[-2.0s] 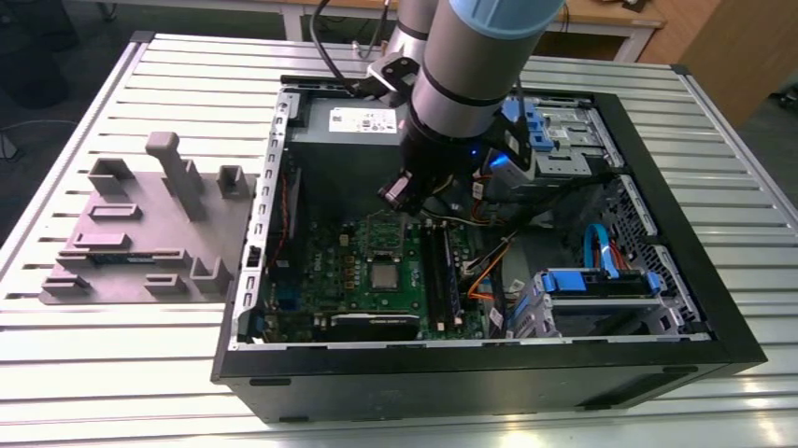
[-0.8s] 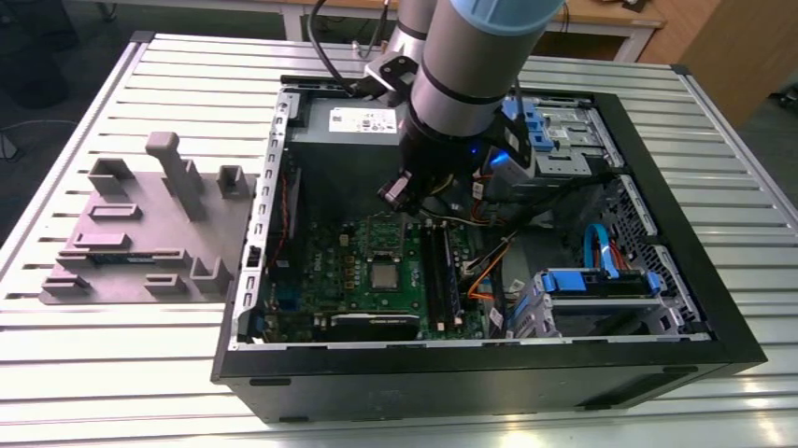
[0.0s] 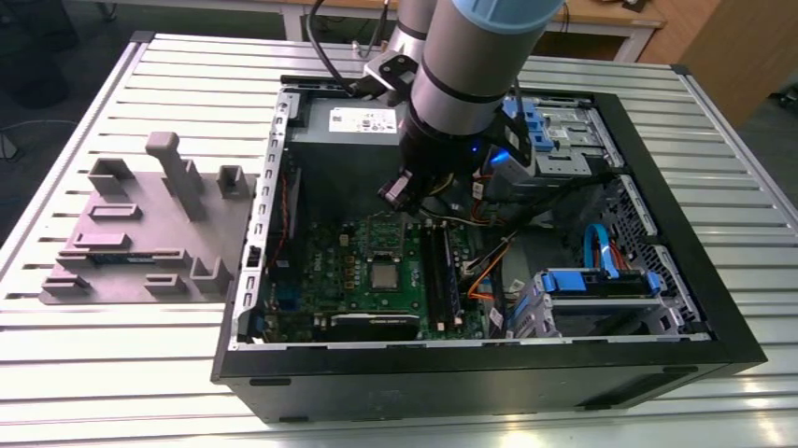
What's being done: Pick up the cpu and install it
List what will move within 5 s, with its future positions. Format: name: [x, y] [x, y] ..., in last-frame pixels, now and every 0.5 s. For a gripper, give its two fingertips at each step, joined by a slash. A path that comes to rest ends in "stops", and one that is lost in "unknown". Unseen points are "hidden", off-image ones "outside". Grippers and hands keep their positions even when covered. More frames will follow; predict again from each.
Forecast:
gripper: [413, 211]/[413, 211] [413, 211]/[413, 211] [413, 211]/[413, 211] [413, 214]/[413, 214] [412, 218]/[412, 218] [412, 219]/[412, 219] [412, 219]/[412, 219] [412, 221]/[412, 221] [412, 223]/[412, 223] stops

